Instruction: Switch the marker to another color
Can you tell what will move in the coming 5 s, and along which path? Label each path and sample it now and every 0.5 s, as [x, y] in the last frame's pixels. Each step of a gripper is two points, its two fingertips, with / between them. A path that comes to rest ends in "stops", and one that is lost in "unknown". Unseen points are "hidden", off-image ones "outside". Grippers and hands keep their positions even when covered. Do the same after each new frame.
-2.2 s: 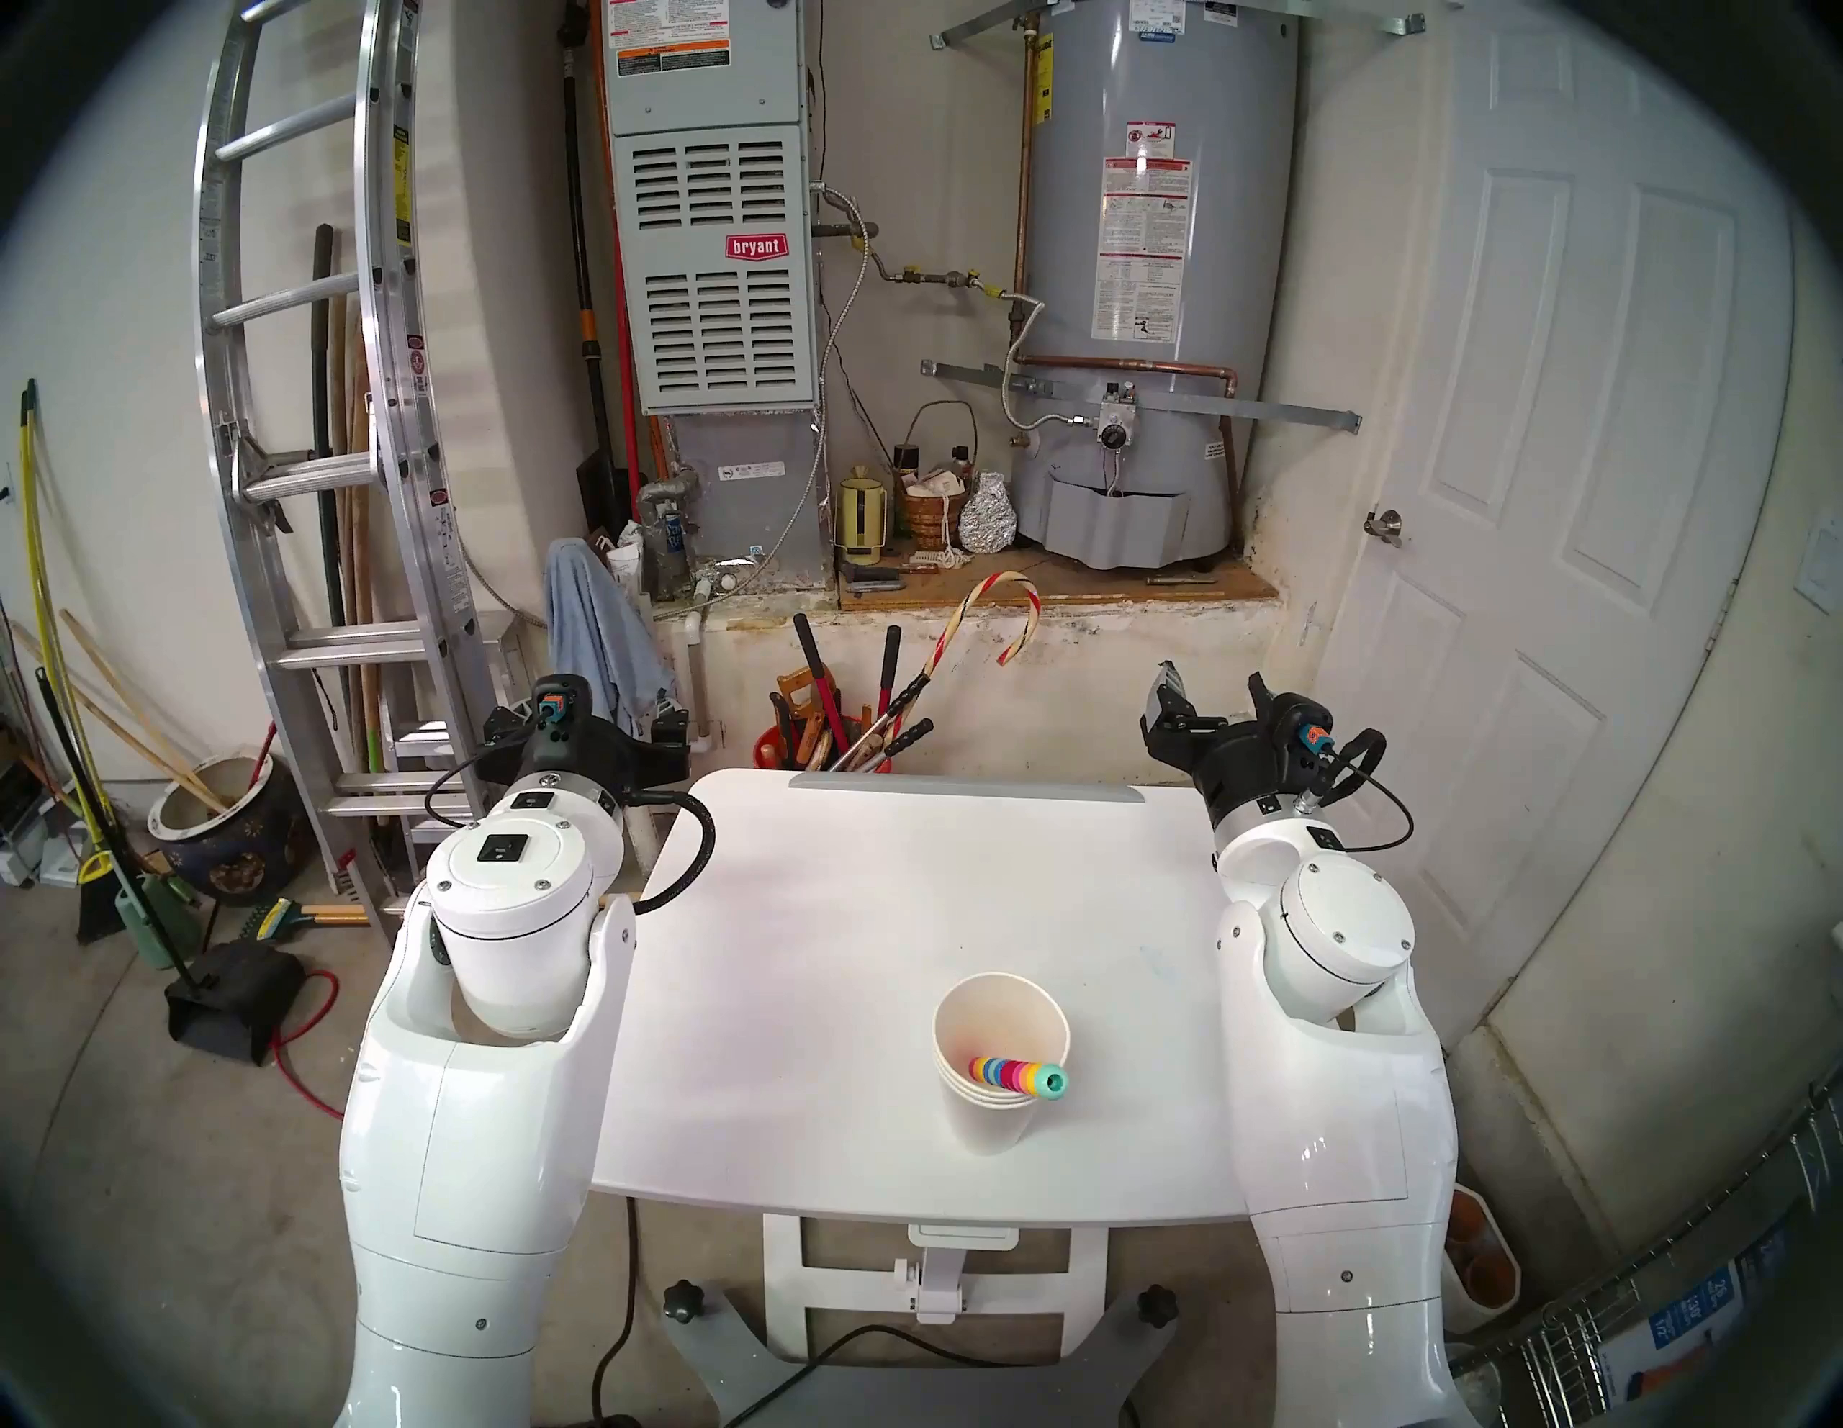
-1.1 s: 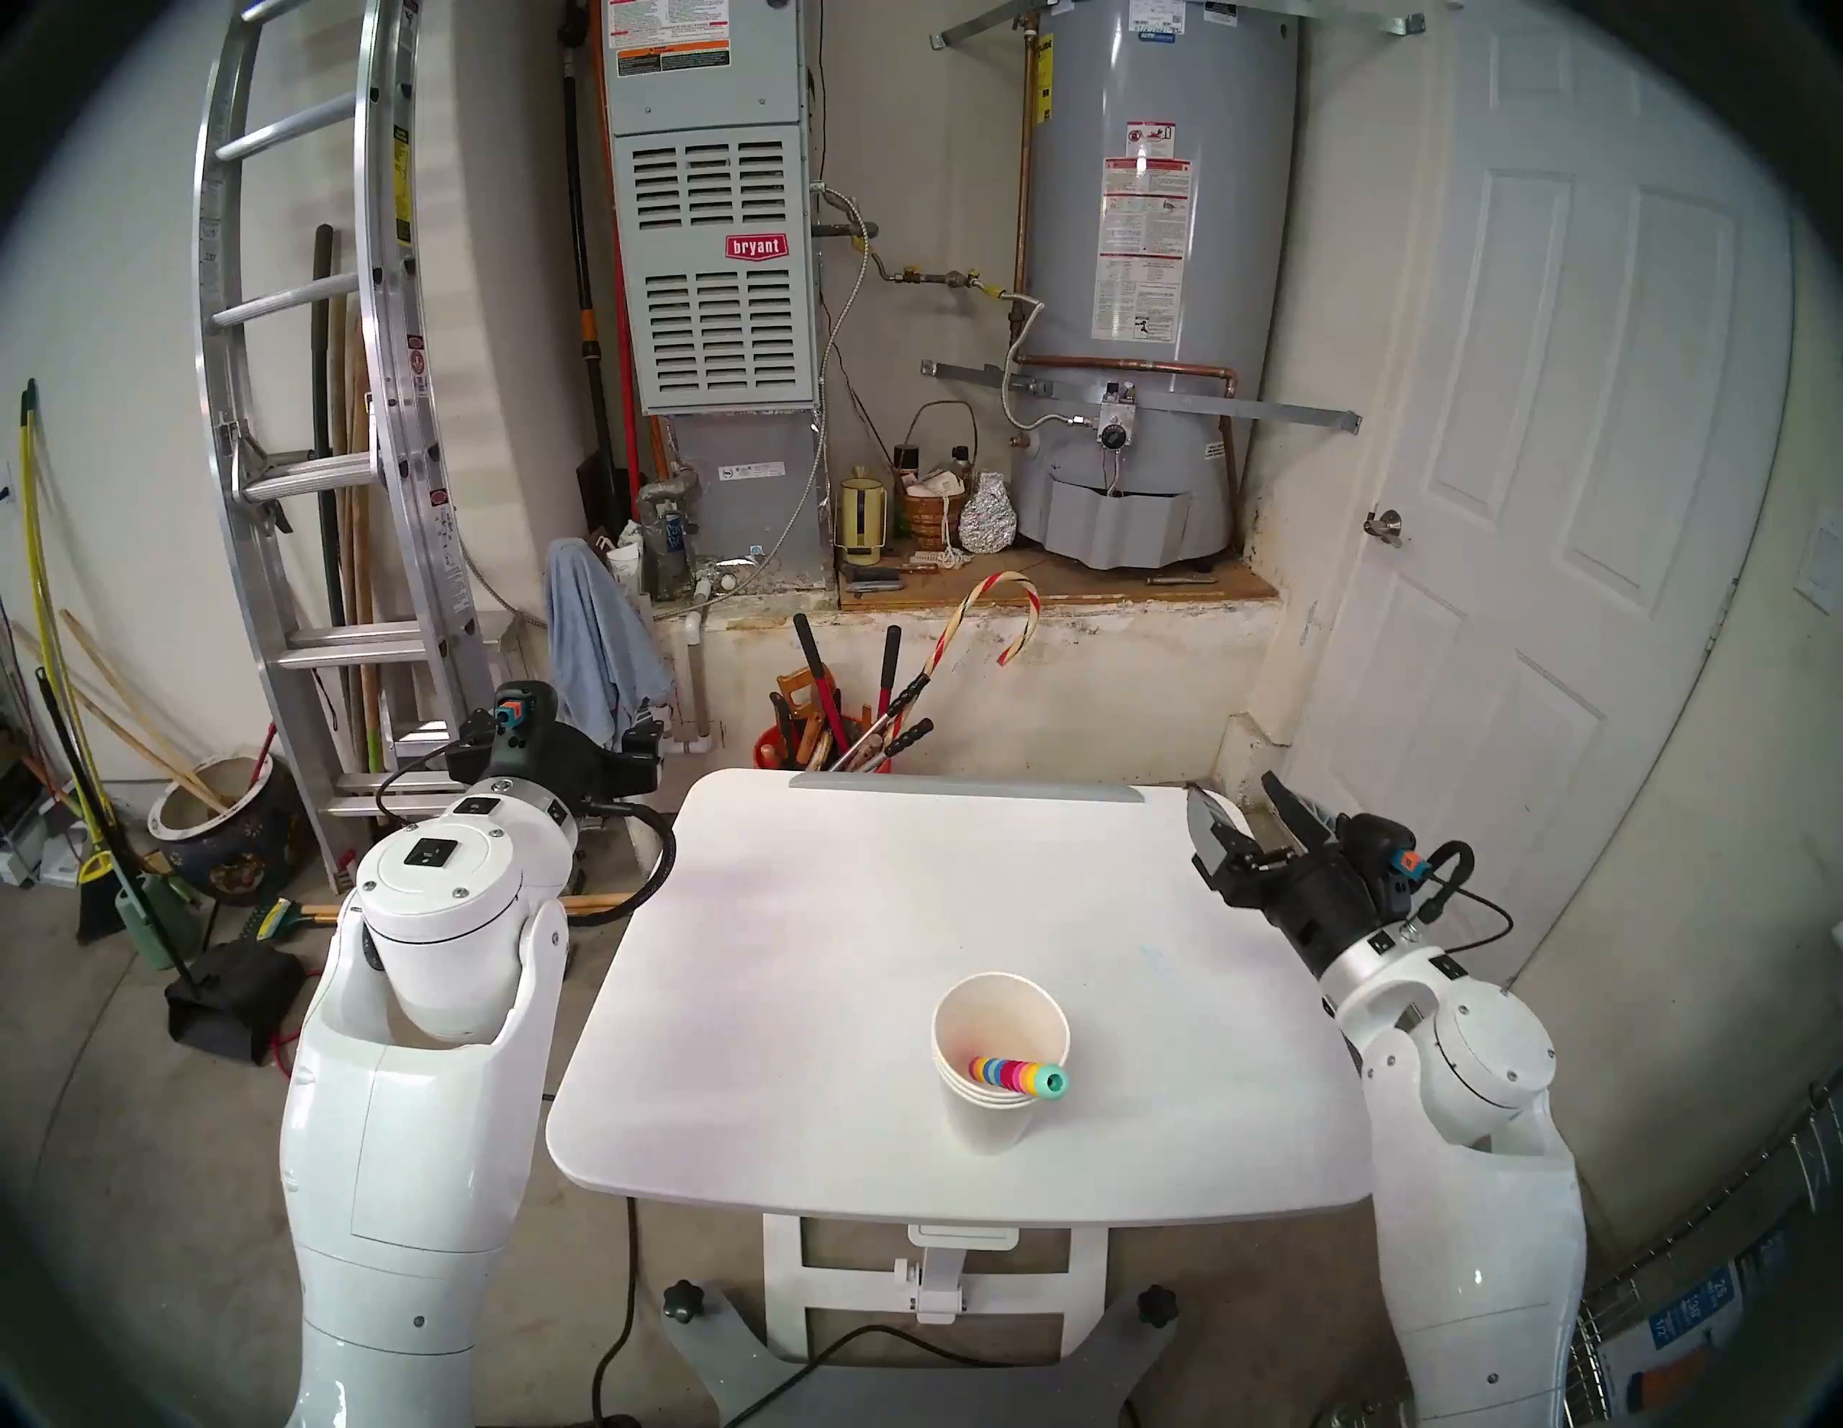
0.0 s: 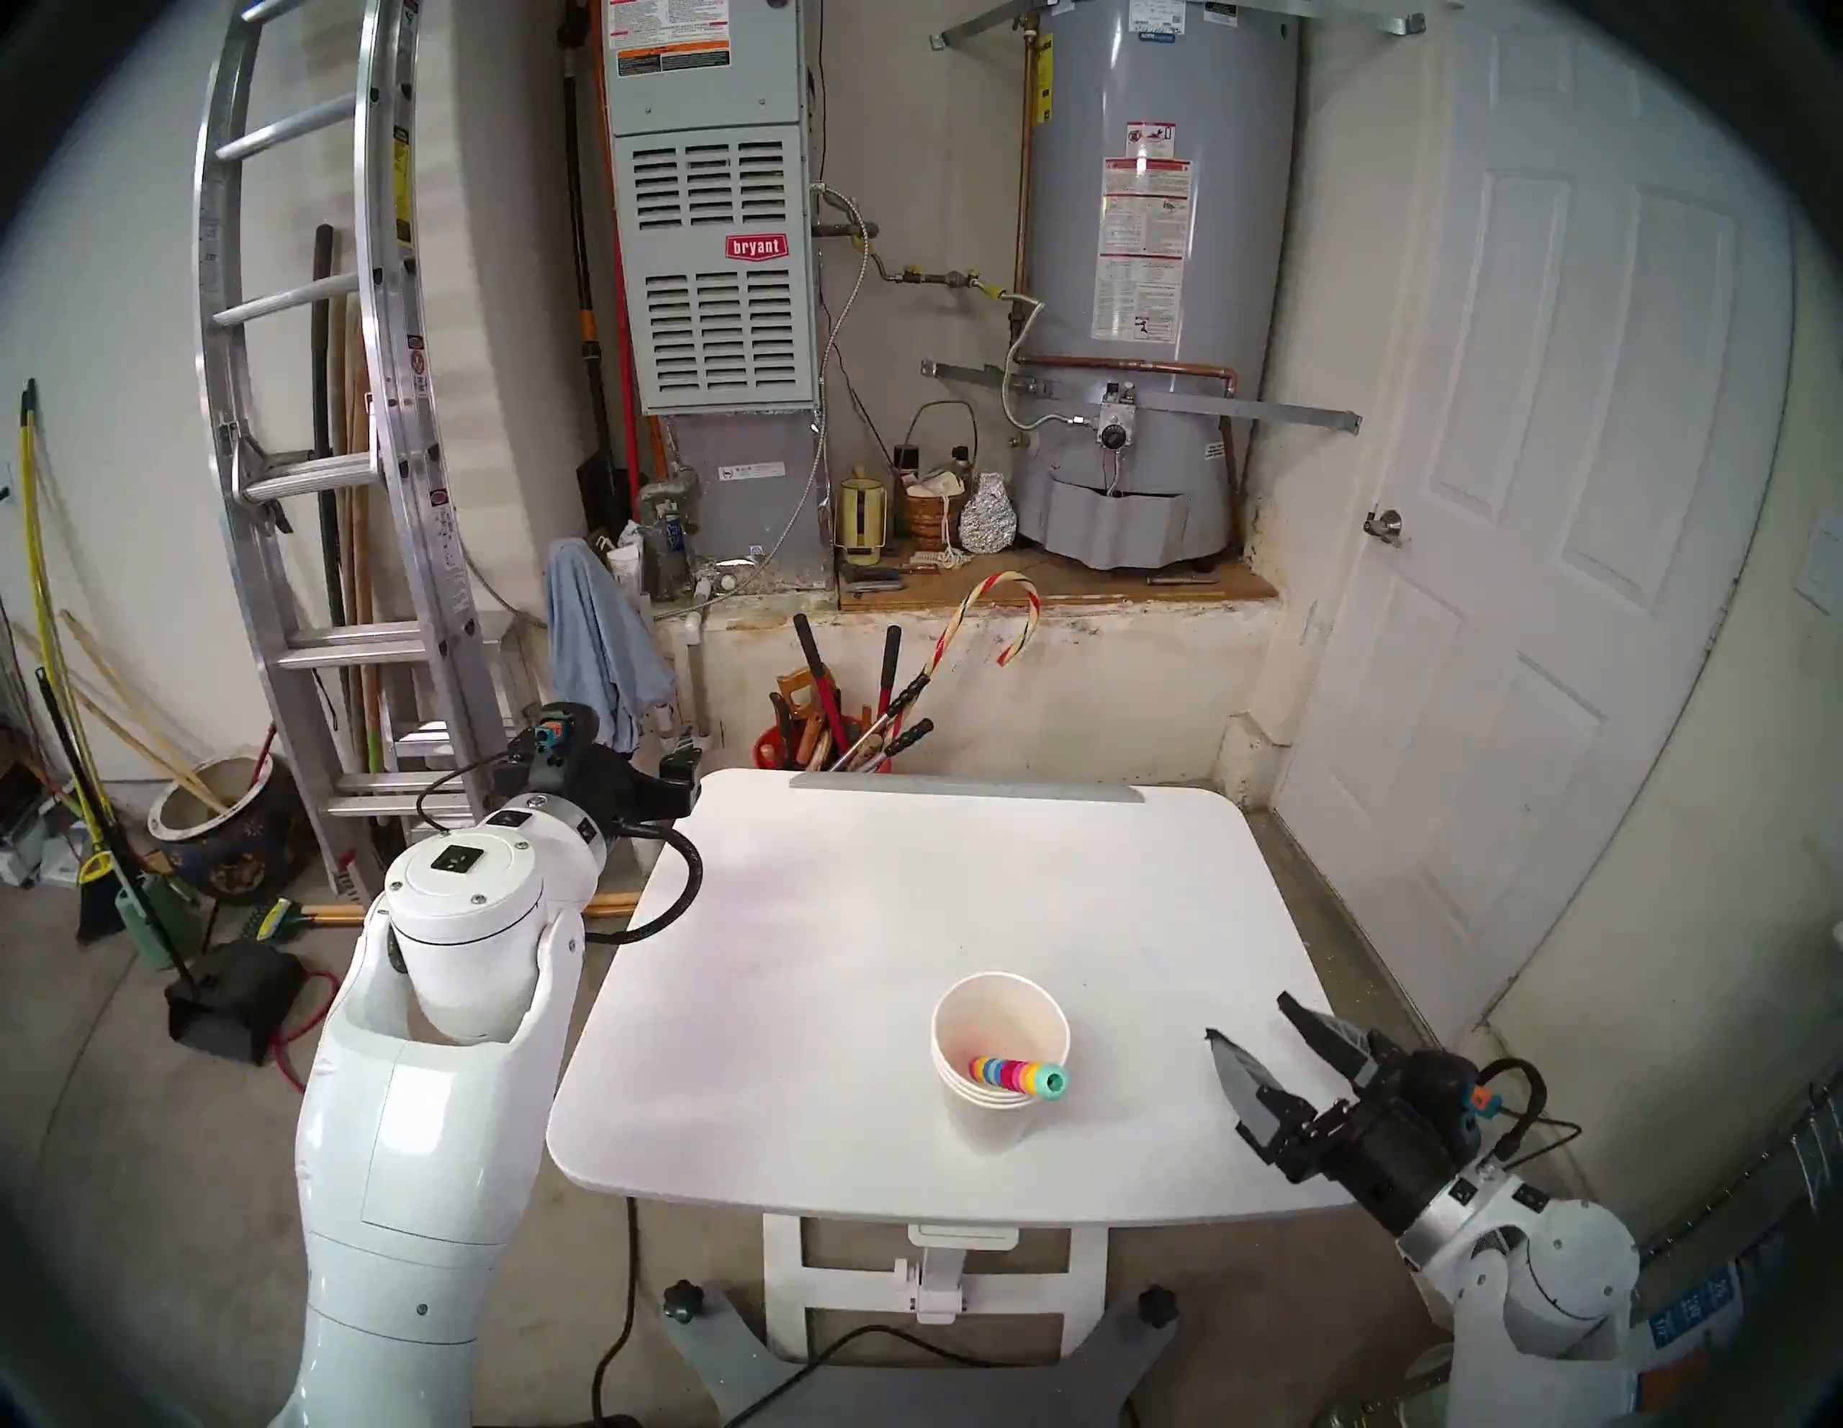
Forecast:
white paper cup: [999, 1059] [999, 1059] [999, 1059] [999, 1059] [999, 1059] [999, 1059] [999, 1059] [999, 1059] [1001, 1053] [1014, 1044] [1015, 1021]
multicolored stackable marker: [1011, 1077] [1011, 1077] [1011, 1077] [1011, 1077] [1011, 1077] [1011, 1077] [1011, 1077] [1011, 1077] [1006, 1070] [998, 1059] [996, 1032]
robot's left gripper: [596, 718]/[685, 728] [585, 722]/[676, 734] [572, 719]/[665, 732] [567, 706]/[660, 718] [566, 701]/[658, 712] [566, 694]/[659, 706] [565, 690]/[657, 702] [559, 689]/[652, 700] [549, 689]/[642, 700] stops
robot's right gripper: [1276, 1007]/[1209, 1034] [1227, 1101]/[1157, 1155] [1219, 1162]/[1145, 1235] [1178, 1139]/[1109, 1217] [1132, 1102]/[1068, 1187] [1110, 1081]/[1050, 1170] [1077, 1067]/[1020, 1157] [1056, 1056]/[1002, 1141] [1022, 1049]/[972, 1131] [1011, 1029]/[961, 1108] [1005, 1014]/[954, 1091]

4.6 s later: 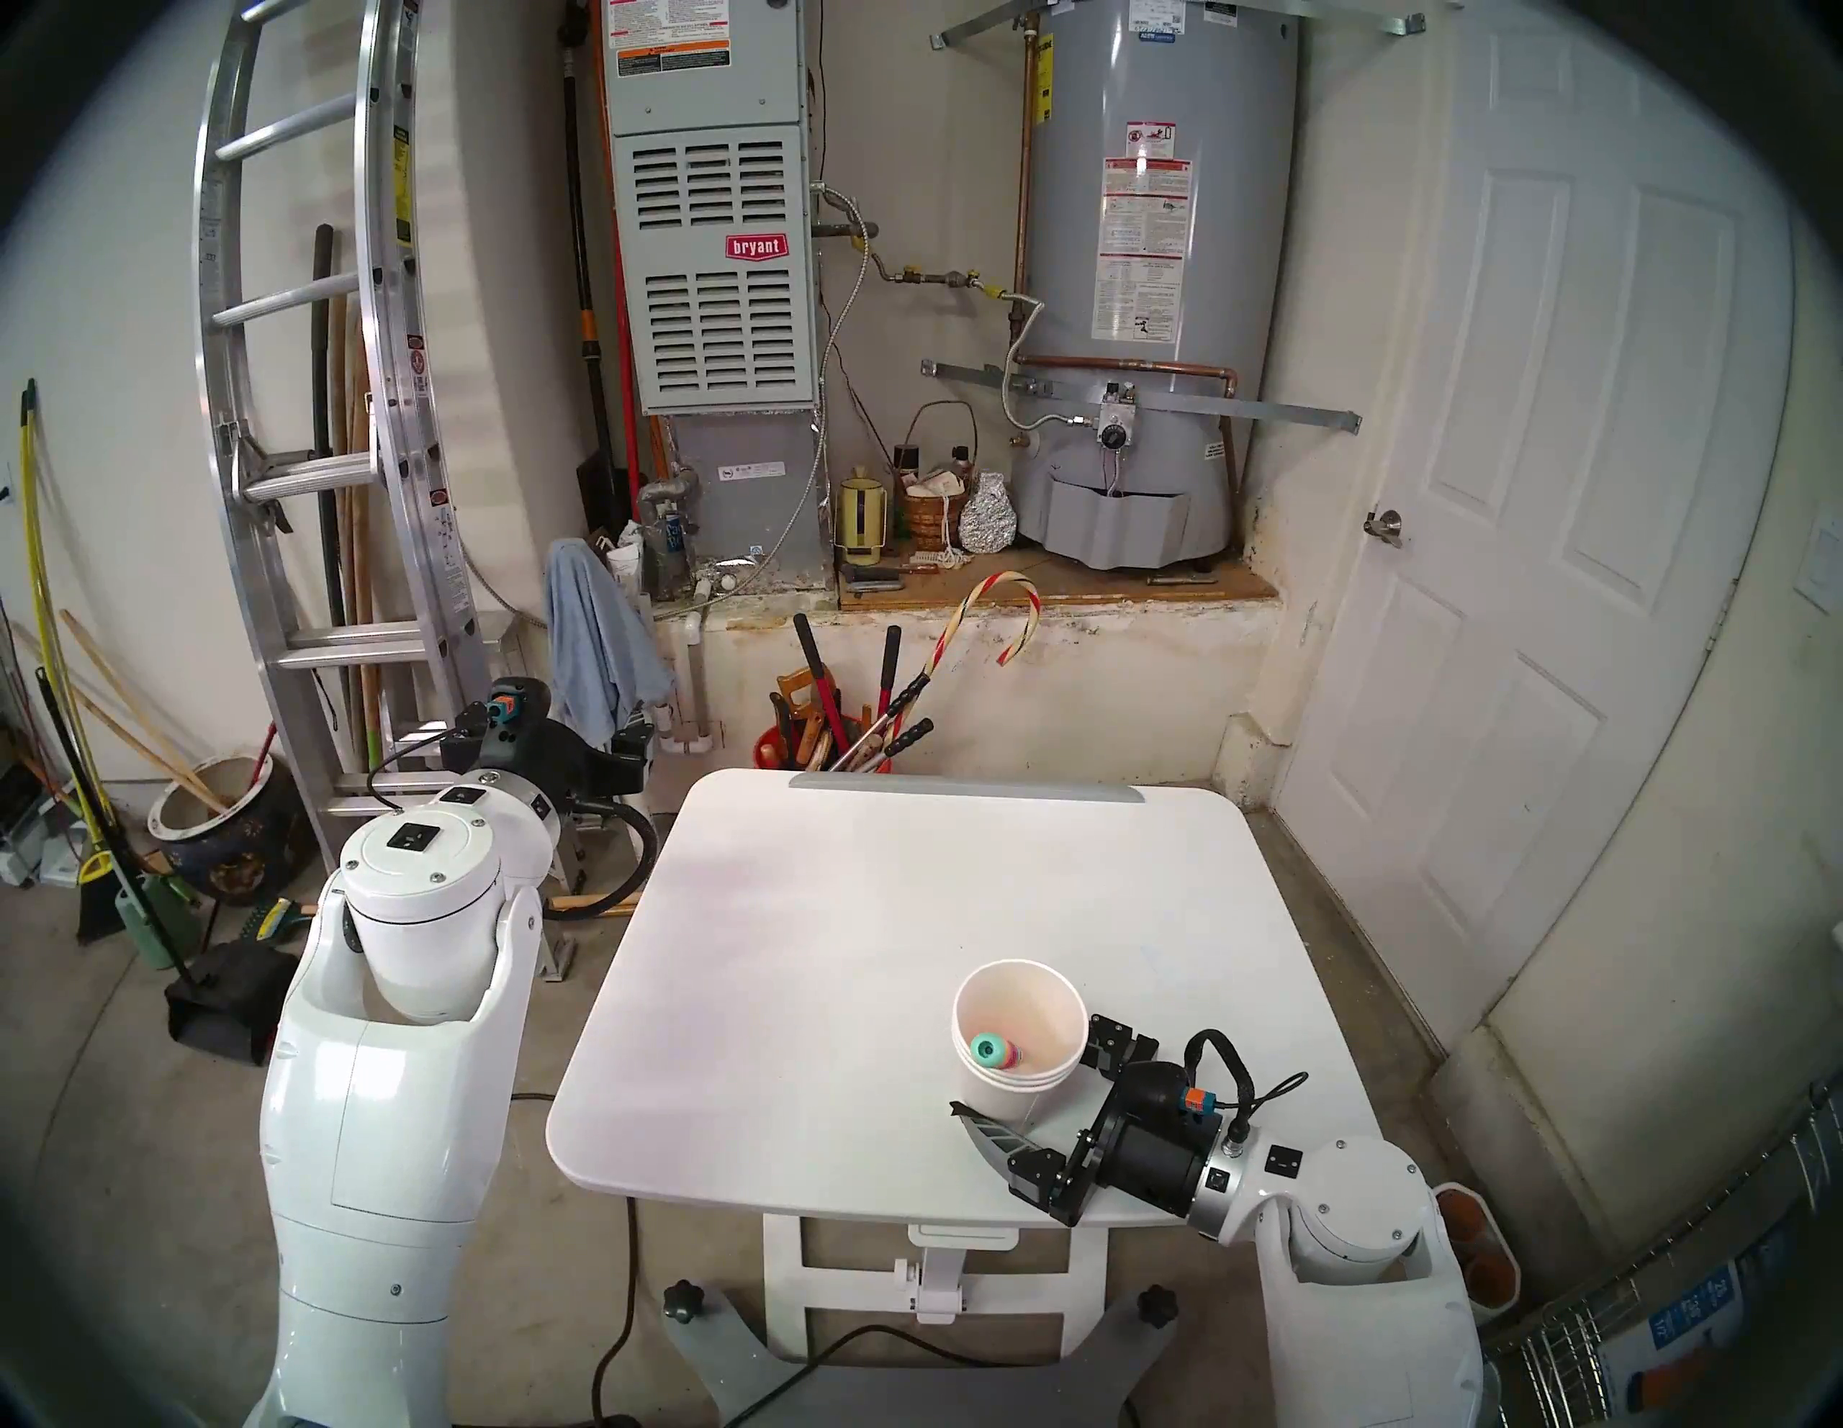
white paper cup: [1017, 1042] [1015, 1015] [1011, 967] [993, 898] [950, 857] [906, 841] [876, 836] stops
multicolored stackable marker: [996, 1057] [996, 1026] [995, 974] [976, 899] [928, 849] [882, 829] [852, 823] stops
robot's left gripper: [541, 691]/[634, 702] [539, 696]/[631, 707] [538, 699]/[630, 710] [535, 705]/[626, 715] [520, 718]/[610, 727] [518, 732]/[606, 740] stops
robot's right gripper: [1010, 1026]/[960, 1104] [997, 1020]/[960, 1077] [993, 980]/[959, 1023] [986, 913]/[952, 950] [941, 866]/[908, 898] [902, 860]/[869, 889] [866, 855]/[835, 882] [852, 848]/[822, 878] [863, 837]/[821, 882] [886, 836]/[840, 885] [951, 861]/[906, 914]

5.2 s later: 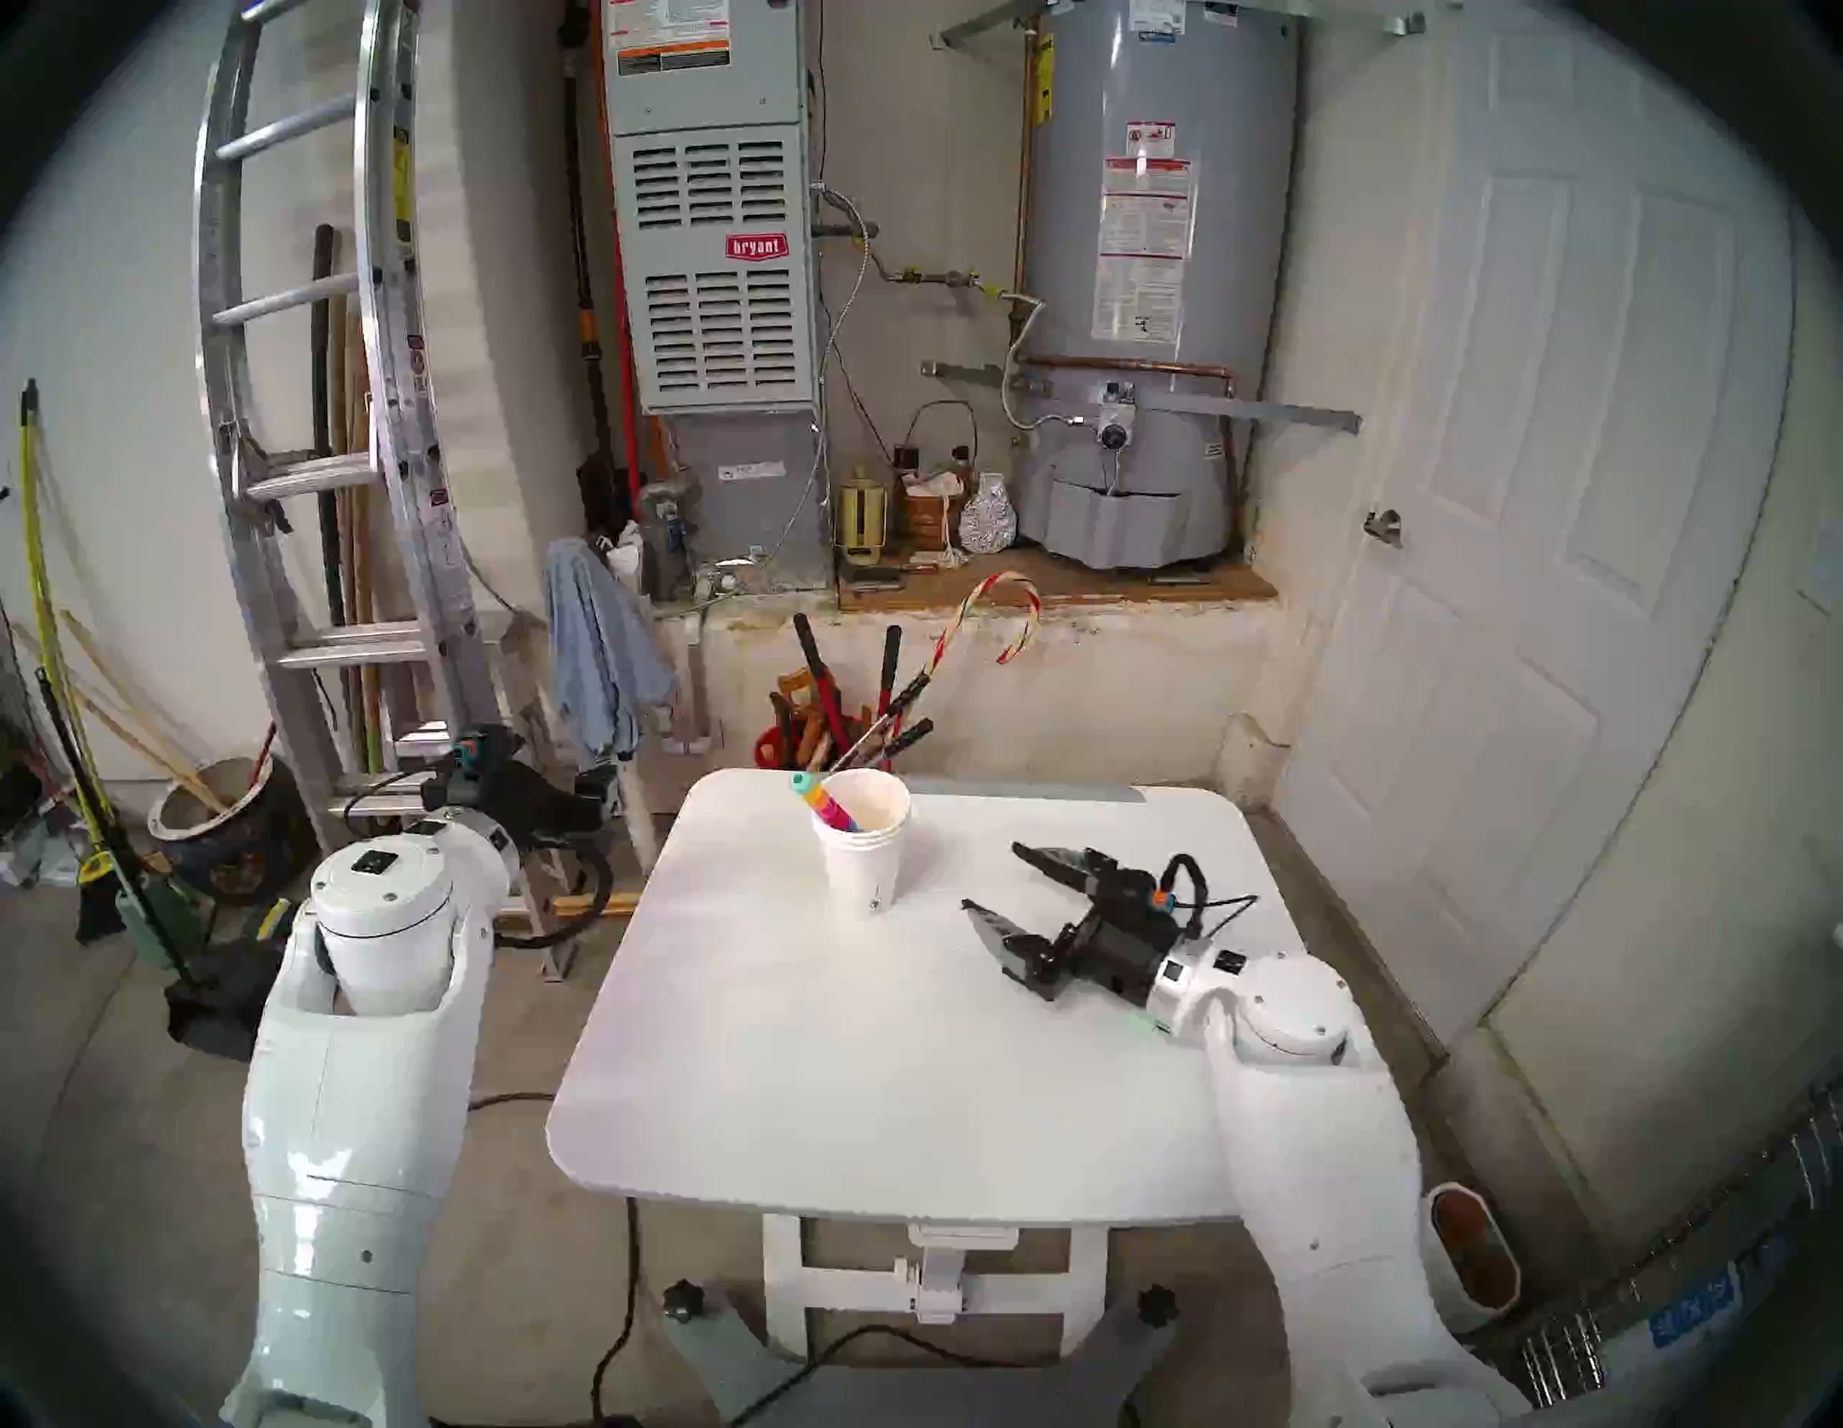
robot's left gripper: [519, 739]/[604, 748] [528, 730]/[612, 738] [537, 706]/[617, 716] [546, 744]/[618, 776] [614, 789]/[674, 851] [683, 801]/[735, 874] [758, 784]/[808, 852] [792, 762]/[842, 825] [803, 751]/[853, 813] [814, 763]/[848, 805] [827, 770]/[843, 790]
robot's right gripper: [1006, 855]/[958, 905] [1111, 763]/[1050, 802] [1145, 717]/[1075, 738] [1175, 698]/[1102, 707] [1178, 688]/[1104, 693] [1180, 694]/[1105, 702] [1185, 701]/[1110, 711] [1189, 704]/[1114, 714] [1193, 708]/[1118, 717] stops

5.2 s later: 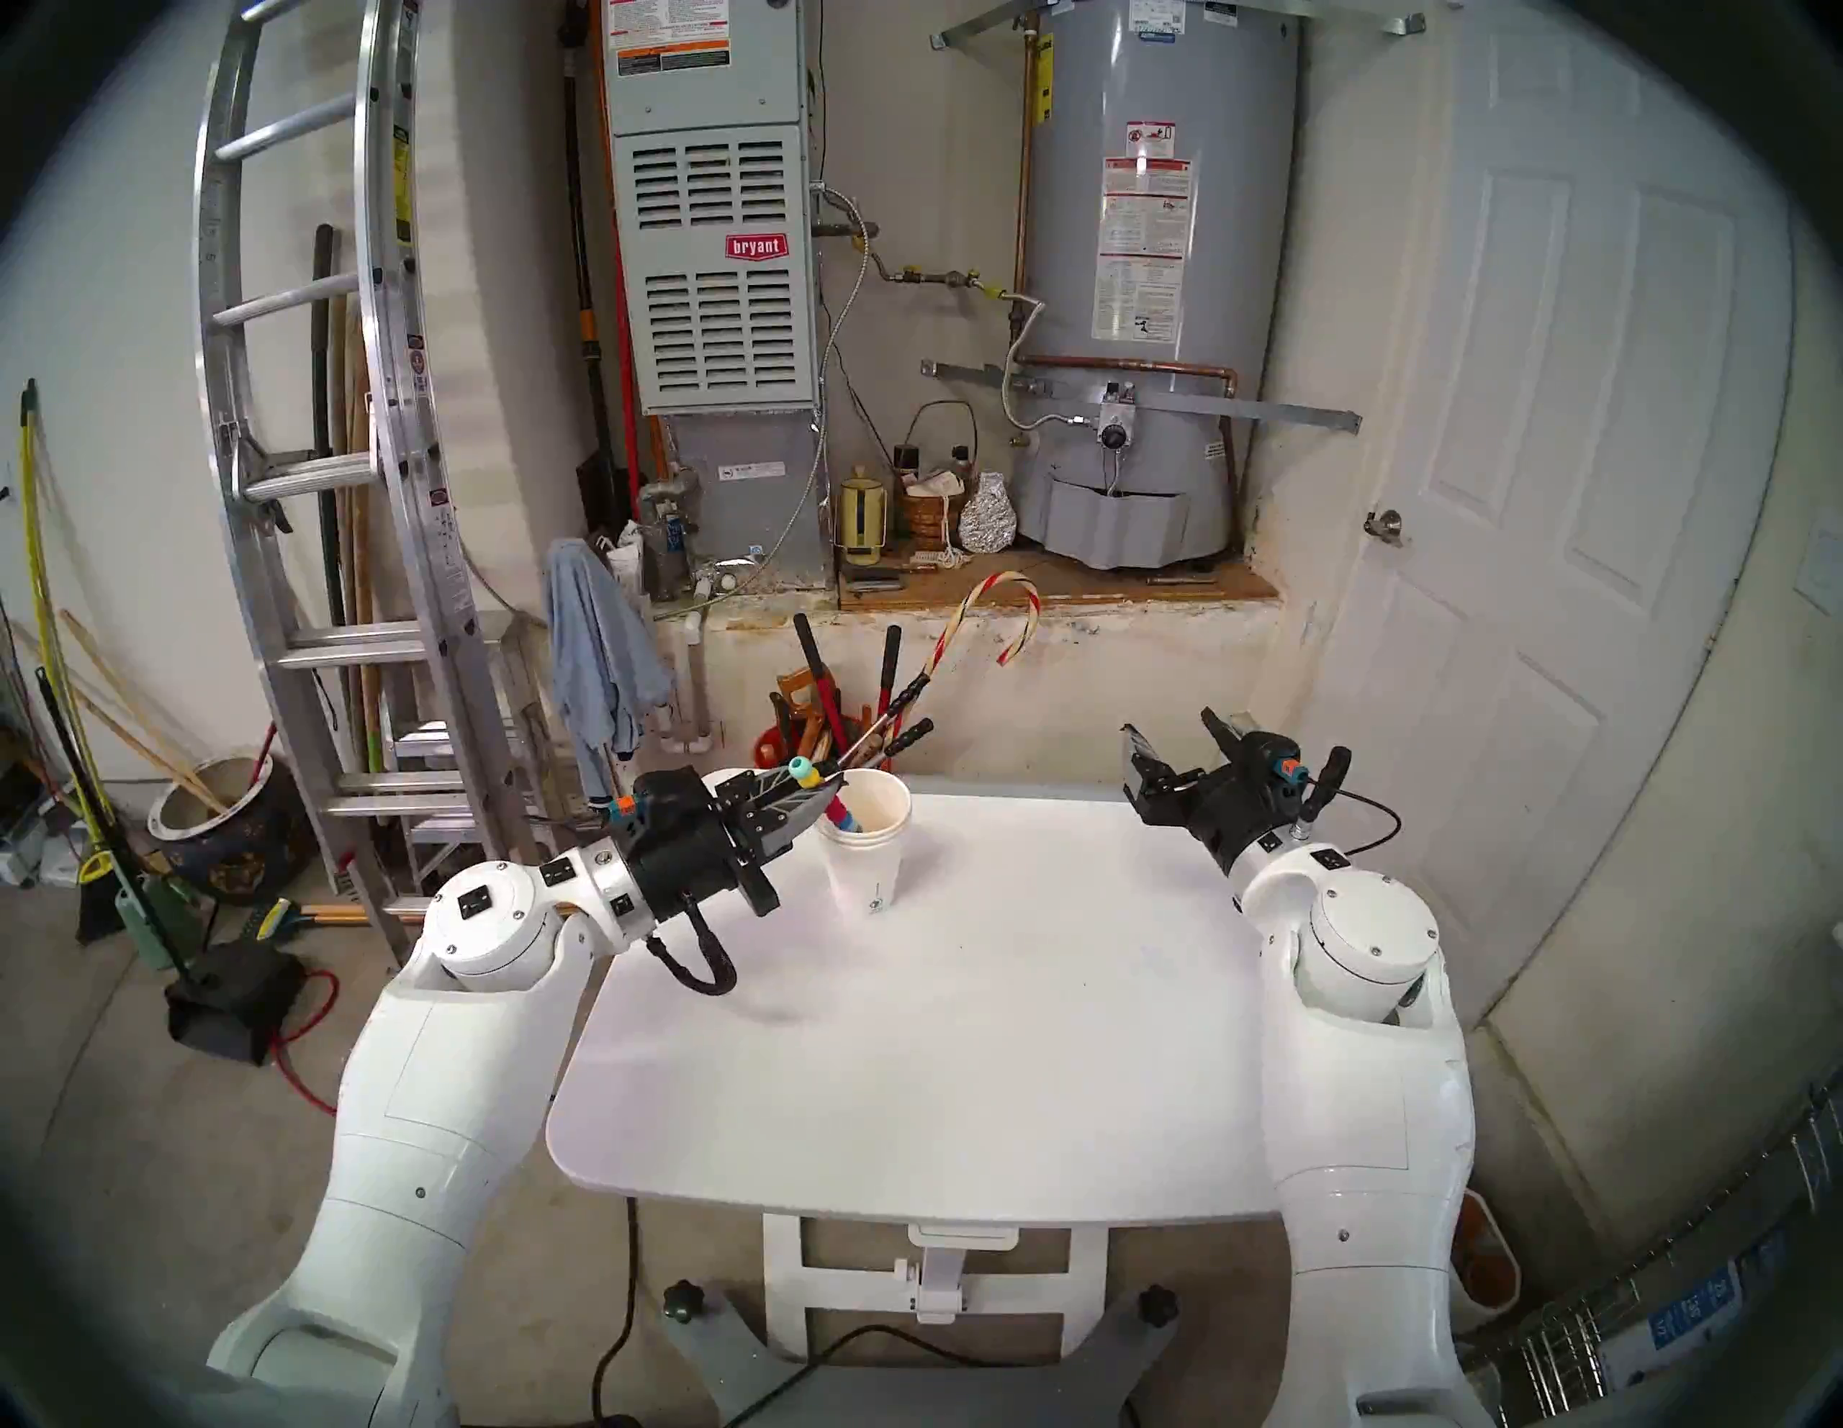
multicolored stackable marker: [841, 818] [835, 783] [814, 683] [786, 618] [783, 613] [794, 629] [805, 642] [811, 640] [818, 638] [849, 642] [973, 668]
robot's left gripper: [829, 766]/[842, 781] [830, 726]/[840, 734] [813, 627]/[824, 634] [764, 530]/[774, 535] [766, 538]/[776, 542] [777, 546]/[787, 551] [798, 575]/[807, 580] [814, 577]/[823, 582] [811, 572]/[820, 578] [799, 548]/[809, 553] [751, 513]/[761, 519]
robot's right gripper: [1203, 716]/[1128, 725] [1203, 715]/[1128, 725] [1201, 709]/[1127, 719] [1135, 656]/[1062, 679] [966, 632]/[905, 686] [878, 650]/[827, 718] [858, 615]/[805, 684] [849, 615]/[797, 685] [828, 642]/[812, 665] [836, 678]/[832, 684] [934, 655]/[929, 661]

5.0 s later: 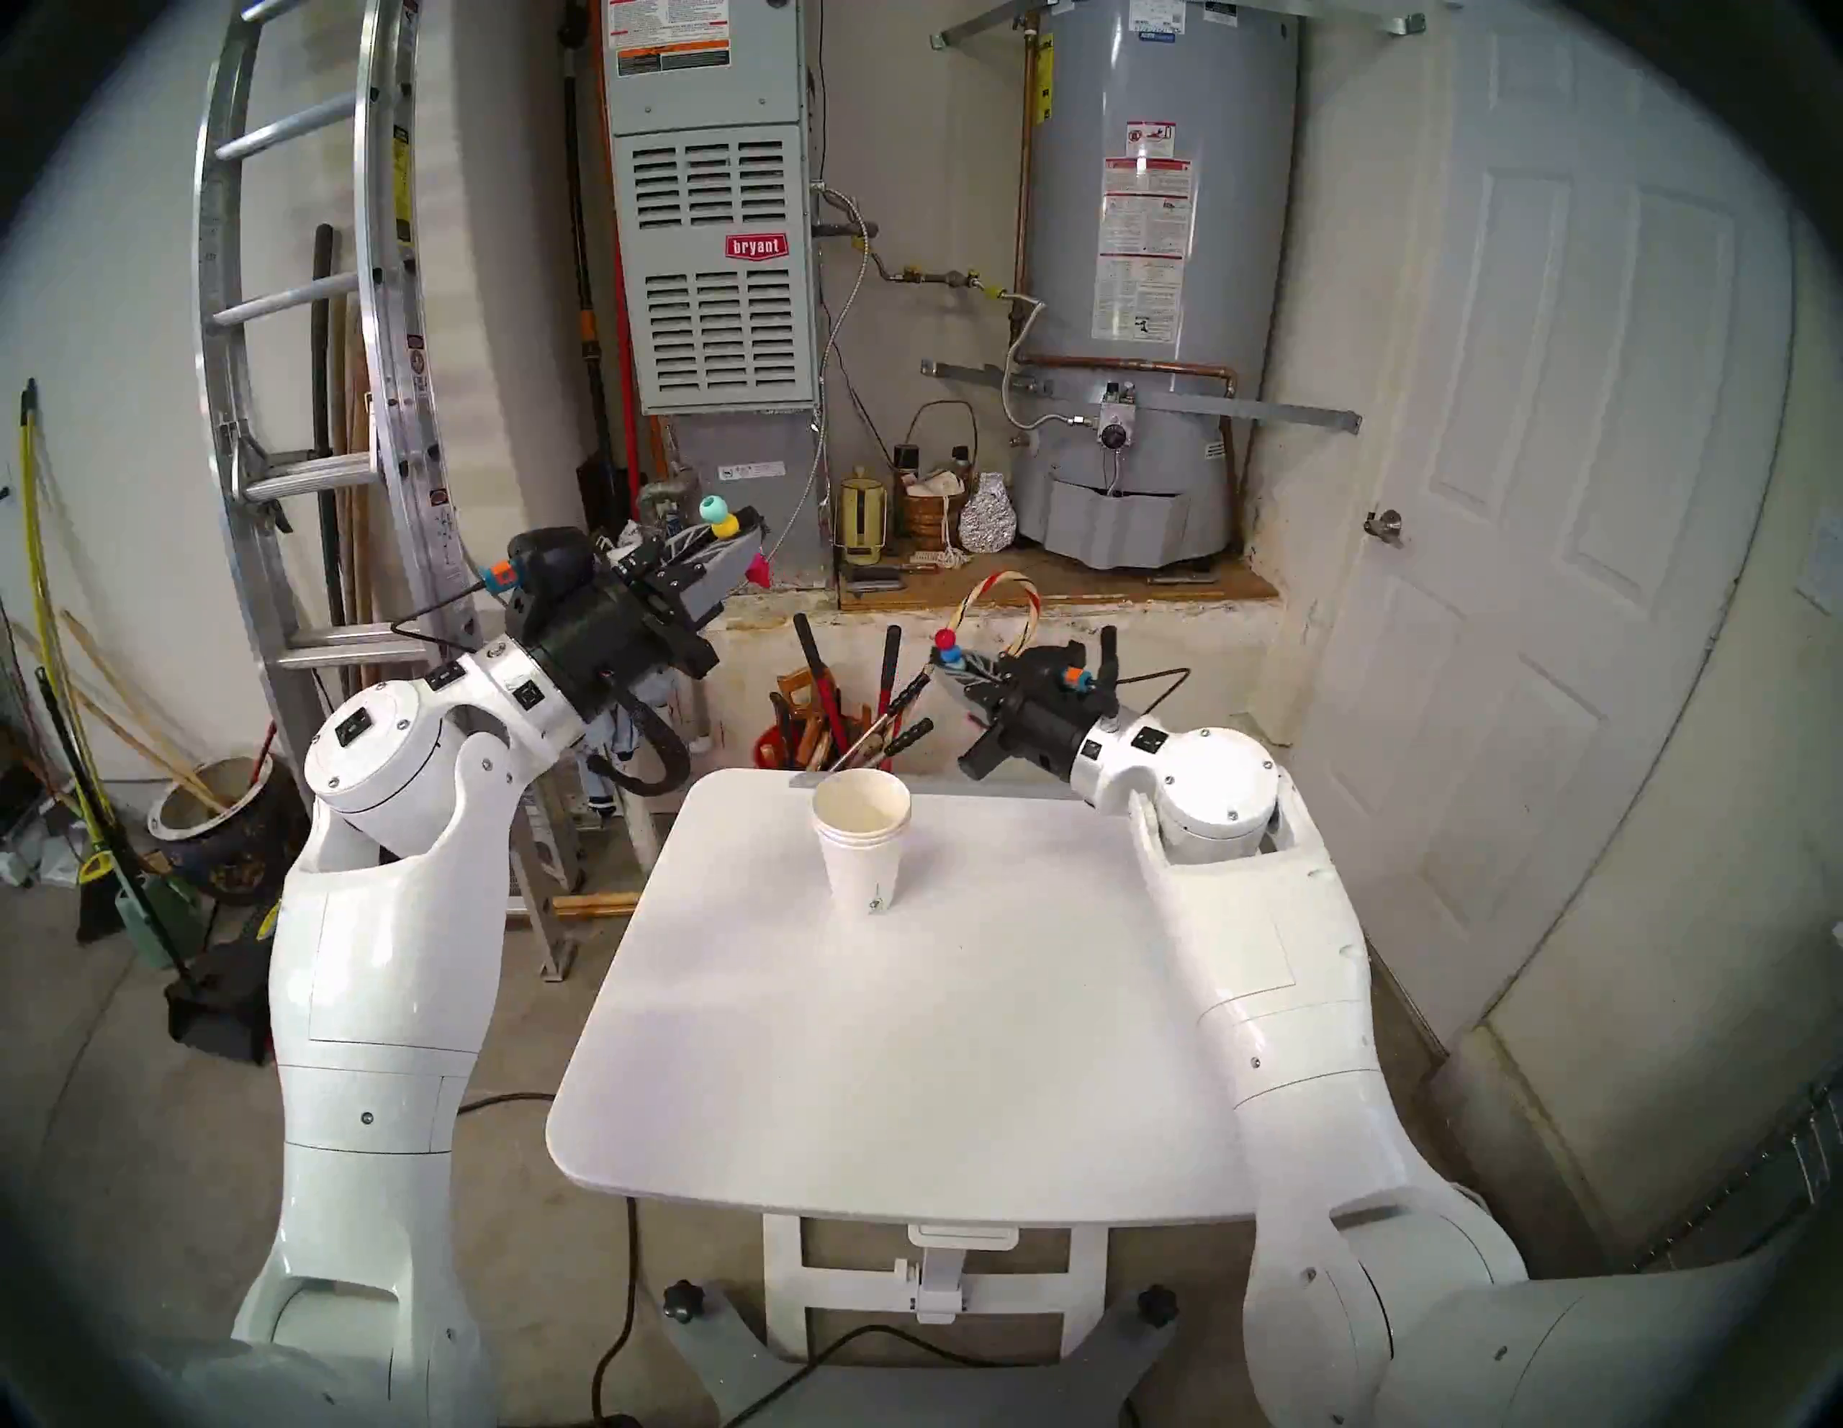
multicolored stackable marker: [973, 668] [928, 588] [888, 549] [852, 560] [837, 602] stops
robot's left gripper: [751, 513]/[761, 519] [777, 640]/[787, 648] [794, 677]/[802, 687] [814, 658]/[822, 667] [818, 642]/[826, 651] [828, 649]/[835, 659] stops
robot's right gripper: [934, 655]/[929, 661] [934, 550]/[928, 553] [873, 475]/[866, 477] [838, 505]/[831, 506] [834, 541]/[828, 543] stops

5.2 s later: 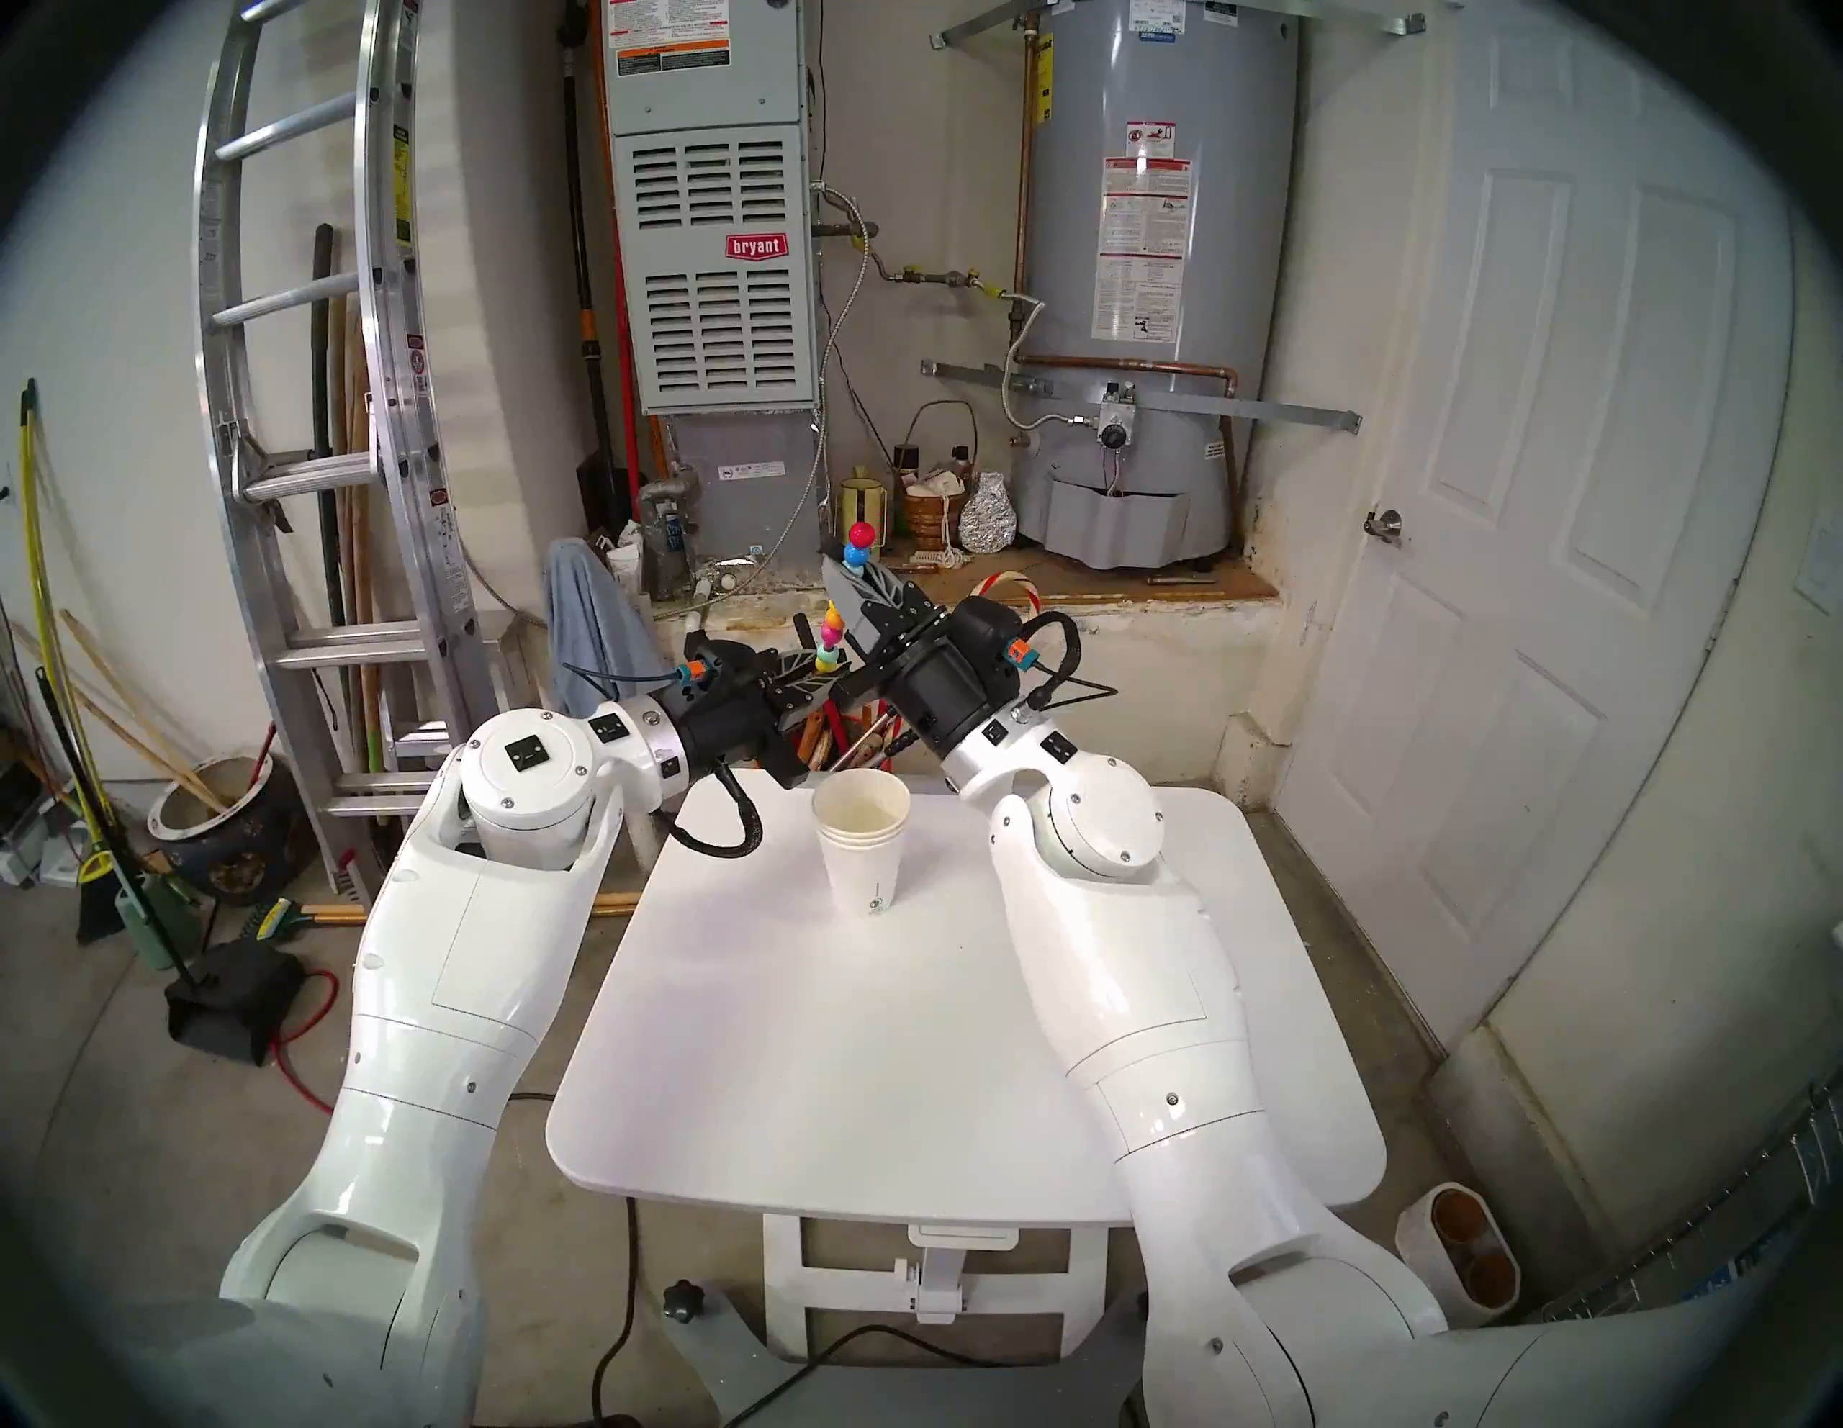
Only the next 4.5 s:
multicolored stackable marker: [838, 616] [826, 636] [829, 630] [841, 636] [852, 642] [916, 573] [947, 547] [890, 656] [890, 677] [867, 746]
robot's left gripper: [839, 655]/[847, 665] [825, 650]/[834, 658] [836, 659]/[844, 668] [837, 668]/[845, 677] [797, 593]/[859, 658] [705, 592]/[771, 651] [575, 575]/[657, 612] [561, 579]/[647, 608] [566, 582]/[652, 612] [578, 582]/[663, 613]
robot's right gripper: [827, 545]/[822, 548] [816, 569]/[810, 572] [815, 556]/[810, 559] [814, 555]/[809, 559] [837, 571]/[832, 574] [914, 493]/[909, 495] [956, 463]/[951, 464] [878, 577]/[874, 578] [877, 601]/[872, 603] [847, 677]/[843, 679]

